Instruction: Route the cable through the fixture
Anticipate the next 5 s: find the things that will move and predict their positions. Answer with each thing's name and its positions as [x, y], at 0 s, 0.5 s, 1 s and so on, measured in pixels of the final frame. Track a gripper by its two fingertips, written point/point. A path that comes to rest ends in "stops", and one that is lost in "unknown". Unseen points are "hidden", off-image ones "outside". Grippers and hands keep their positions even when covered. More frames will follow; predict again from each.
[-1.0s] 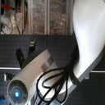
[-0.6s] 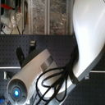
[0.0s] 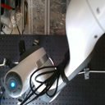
white cable: [53, 65] [54, 66] [54, 66] [53, 67] [53, 68] [53, 69] [53, 70] [53, 71] [53, 71] [53, 72] [52, 73]
robot's right gripper: [34, 68]/[34, 68] [33, 70]/[34, 70] [33, 69]/[33, 69] [33, 69]/[34, 69] [32, 66]/[33, 66] [33, 66]/[33, 66] [33, 65]/[34, 66] [35, 65]/[35, 66] [35, 65]/[35, 66] [35, 63]/[36, 64] [34, 61]/[35, 62]

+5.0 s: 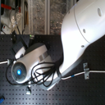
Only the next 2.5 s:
robot's right gripper: [34, 61]/[35, 62] [32, 59]/[32, 59] [31, 59]/[32, 60] [29, 58]/[30, 59] [27, 59]/[28, 59] [27, 59]/[28, 59]

